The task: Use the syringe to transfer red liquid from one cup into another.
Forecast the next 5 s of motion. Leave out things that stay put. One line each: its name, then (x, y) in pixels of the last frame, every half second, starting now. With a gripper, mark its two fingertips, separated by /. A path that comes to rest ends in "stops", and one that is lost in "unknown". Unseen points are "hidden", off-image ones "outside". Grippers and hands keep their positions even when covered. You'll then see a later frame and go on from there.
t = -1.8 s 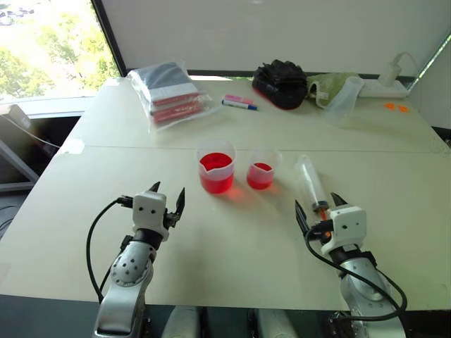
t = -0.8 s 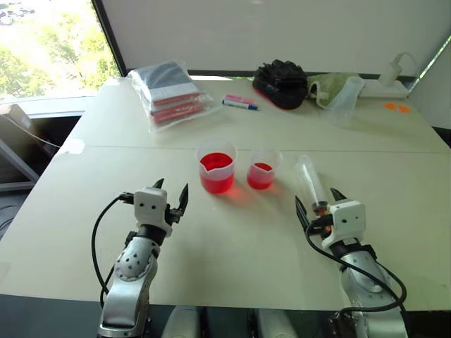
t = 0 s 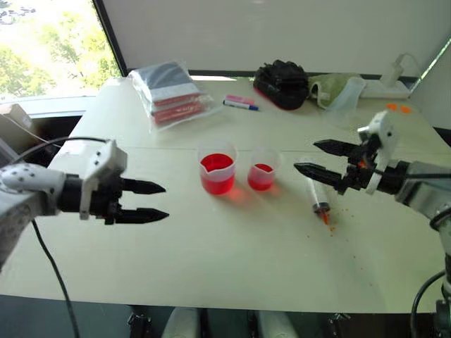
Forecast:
clear syringe with orange tip: (313, 187) (313, 187) (313, 187) (312, 185) (311, 184) (311, 175) (315, 155) (312, 122) (264, 37) (218, 72) (210, 100)
left gripper: (166, 190)/(170, 215) (186, 177)/(186, 202) (206, 164)/(202, 190) (209, 163)/(206, 189) (211, 159)/(208, 187) (210, 155)/(208, 182) (205, 149)/(205, 175) (199, 144)/(200, 169) (176, 143)/(179, 167) (161, 137)/(166, 158) (162, 126)/(169, 147)
right gripper: (293, 165)/(313, 144) (300, 170)/(312, 157) (307, 176)/(311, 170) (304, 179)/(312, 171) (297, 181)/(311, 172) (296, 177)/(311, 168) (300, 157)/(312, 148) (299, 125)/(307, 118) (247, 27)/(271, 24) (199, 72)/(224, 66) (194, 103)/(217, 94)

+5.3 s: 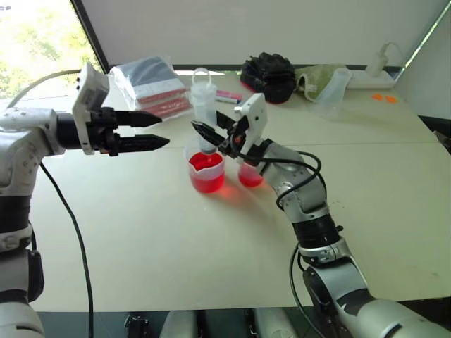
clear syringe with orange tip: (205, 118) (200, 134) (200, 140) (200, 140) (201, 139) (205, 136) (206, 135) (206, 133) (205, 134) (207, 132) (208, 131)
left gripper: (163, 120)/(171, 141) (166, 116)/(173, 137) (175, 100)/(185, 119) (187, 95)/(197, 111) (191, 101)/(199, 107) (196, 97)/(204, 102) (199, 93)/(206, 98) (199, 88)/(206, 94) (199, 86)/(206, 92) (202, 81)/(209, 86) (205, 76)/(212, 83)
right gripper: (191, 121)/(213, 111) (187, 135)/(208, 125) (188, 143)/(207, 132) (188, 144)/(207, 132) (190, 144)/(209, 132) (193, 140)/(212, 129) (194, 138)/(214, 129) (193, 138)/(213, 129) (192, 139)/(212, 131) (194, 139)/(215, 130) (194, 137)/(215, 129)

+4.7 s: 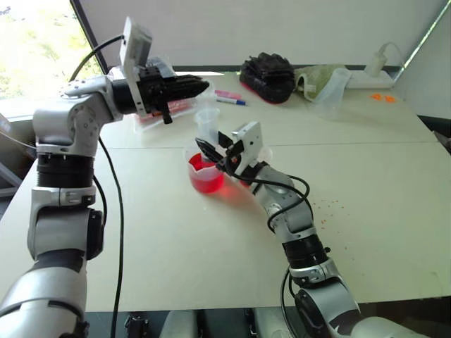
clear syringe with orange tip: (208, 132) (207, 130) (205, 127) (194, 139) (199, 132) (206, 120) (207, 118) (246, 96) (267, 92) (263, 106) (263, 107)
left gripper: (203, 79)/(210, 84) (207, 74)/(214, 83) (202, 65)/(214, 82) (203, 72)/(212, 93) (192, 63)/(202, 83) (178, 58)/(190, 76) (178, 59)/(190, 77) (188, 58)/(200, 75) (213, 48)/(226, 64) (251, 39)/(267, 53) (268, 47)/(282, 59)
right gripper: (195, 138)/(216, 130) (193, 136)/(215, 128) (190, 133)/(213, 125) (181, 147)/(201, 136) (187, 140)/(207, 129) (192, 129)/(214, 118) (193, 127)/(216, 116) (229, 107)/(257, 101) (249, 102)/(277, 97) (246, 114)/(271, 107) (246, 116)/(270, 109)

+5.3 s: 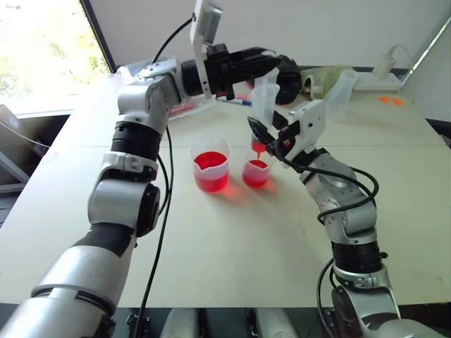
clear syringe with orange tip: (264, 107) (265, 106) (264, 109) (263, 112) (262, 115) (263, 116) (264, 117) (264, 116) (265, 113) (266, 110) (267, 109)
left gripper: (269, 50)/(281, 61) (271, 51)/(283, 58) (270, 57)/(282, 64) (269, 64)/(281, 72) (268, 71)/(280, 78) (269, 72)/(282, 82) (269, 71)/(286, 85) (269, 70)/(288, 88) (265, 69)/(284, 84) (266, 58)/(281, 70) (248, 35)/(258, 41)

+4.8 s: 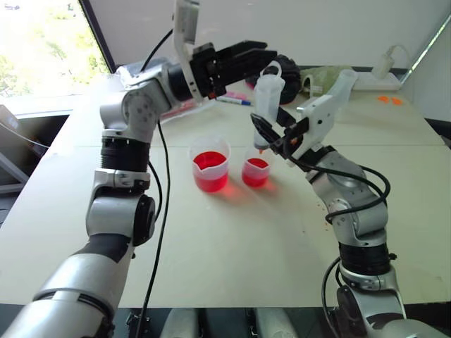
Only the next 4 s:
clear syringe with orange tip: (267, 109) (267, 109) (290, 62) (321, 125) (317, 157) (314, 169) (308, 178) (308, 181) (310, 182)
left gripper: (268, 44)/(278, 53) (217, 20)/(230, 24) (204, 77)/(214, 84) (202, 115)/(210, 125) (200, 117)/(210, 128) (199, 116)/(209, 127) (199, 114)/(209, 125) (197, 116)/(207, 127) (181, 133)/(188, 148)
right gripper: (250, 113)/(277, 106) (251, 113)/(278, 106) (271, 58)/(298, 54) (305, 125)/(314, 119) (303, 158)/(315, 141) (300, 168)/(310, 151) (295, 175)/(305, 164) (302, 159)/(308, 152) (315, 173)/(315, 146)

